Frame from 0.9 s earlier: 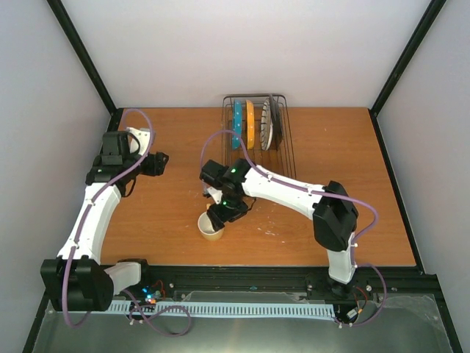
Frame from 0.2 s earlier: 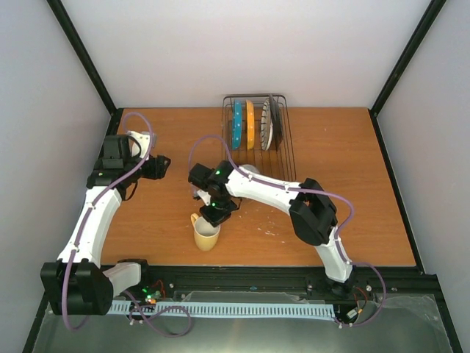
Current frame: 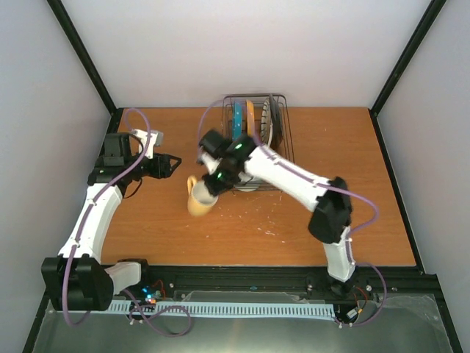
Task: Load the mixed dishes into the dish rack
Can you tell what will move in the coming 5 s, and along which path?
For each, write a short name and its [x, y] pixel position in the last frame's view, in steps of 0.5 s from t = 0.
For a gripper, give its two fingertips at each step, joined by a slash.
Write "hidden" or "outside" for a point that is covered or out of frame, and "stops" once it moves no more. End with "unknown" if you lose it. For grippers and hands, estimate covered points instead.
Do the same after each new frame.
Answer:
yellow mug: [201, 198] [239, 151] [248, 114] [245, 119] [241, 124] [240, 123] [239, 117] [241, 105] [261, 127] [272, 139] [275, 153]
robot's left gripper: [168, 158]/[181, 161] [186, 128]/[191, 124] [204, 118]/[210, 109] [220, 124]/[226, 115] [220, 125]/[226, 117] [222, 127]/[226, 120] [230, 132]/[231, 130] [231, 118]/[233, 117] [247, 146]/[250, 148] [258, 146]/[260, 148] [262, 161]/[264, 163]
robot's right gripper: [212, 192]/[213, 192] [258, 122]/[258, 121] [258, 115]/[258, 114] [254, 119]/[255, 119] [251, 122]/[251, 122] [247, 122]/[248, 122] [246, 117]/[247, 117] [263, 116]/[275, 108] [342, 110]/[361, 114] [353, 114]/[371, 119] [360, 116]/[378, 120]

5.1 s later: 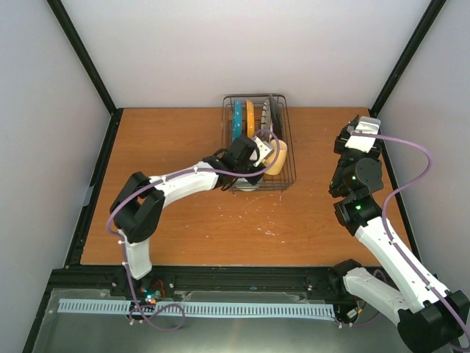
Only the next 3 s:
robot's left gripper: [263, 166]/[265, 168] [267, 169]/[269, 171] [269, 170]/[271, 173] [269, 162]/[281, 172] [256, 121]/[281, 136] [119, 73]/[150, 66] [114, 105]/[140, 95]
robot's right gripper: [360, 116]/[378, 120] [358, 115]/[377, 119] [358, 114]/[377, 118] [359, 115]/[377, 118] [347, 107]/[373, 111] [327, 119]/[350, 122] [318, 122]/[338, 126]

